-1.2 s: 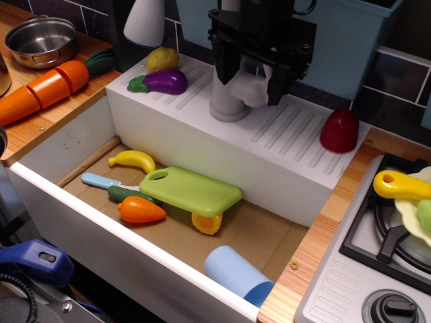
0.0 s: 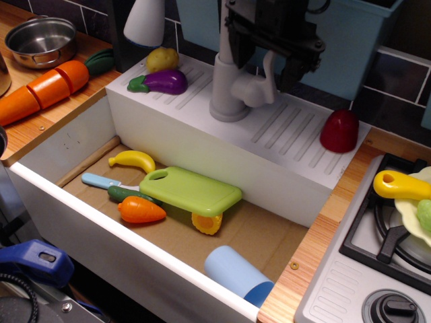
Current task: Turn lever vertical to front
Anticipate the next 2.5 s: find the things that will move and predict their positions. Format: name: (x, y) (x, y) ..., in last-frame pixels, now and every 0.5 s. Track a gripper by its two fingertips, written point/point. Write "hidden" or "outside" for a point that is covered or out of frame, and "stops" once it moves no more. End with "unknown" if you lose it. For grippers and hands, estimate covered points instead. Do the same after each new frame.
black robot gripper: (240, 68)/(284, 92) (246, 48)/(292, 72) (254, 54)/(283, 68) (260, 63)/(273, 68) (245, 90)/(259, 94) (233, 125)/(247, 128)

